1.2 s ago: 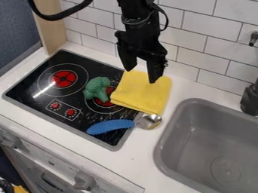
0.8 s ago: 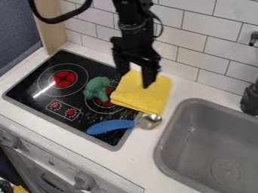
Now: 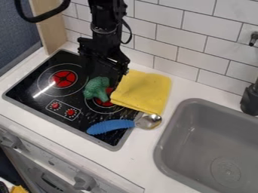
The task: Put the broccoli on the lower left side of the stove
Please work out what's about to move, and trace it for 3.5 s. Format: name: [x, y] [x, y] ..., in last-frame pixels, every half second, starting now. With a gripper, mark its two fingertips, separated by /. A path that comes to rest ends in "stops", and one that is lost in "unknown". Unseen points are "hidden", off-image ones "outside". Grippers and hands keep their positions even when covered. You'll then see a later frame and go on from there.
green toy broccoli: [97, 89] [97, 89] [98, 89] [84, 84] [60, 72] [41, 78] [33, 90] [33, 90]
black robot gripper: [89, 76]/[112, 88] [88, 83]/[108, 94] [90, 84]/[102, 91] [73, 77]/[85, 83] [45, 66]/[58, 70] [26, 74]/[39, 76] [19, 87]/[32, 88] [18, 88]/[41, 90]

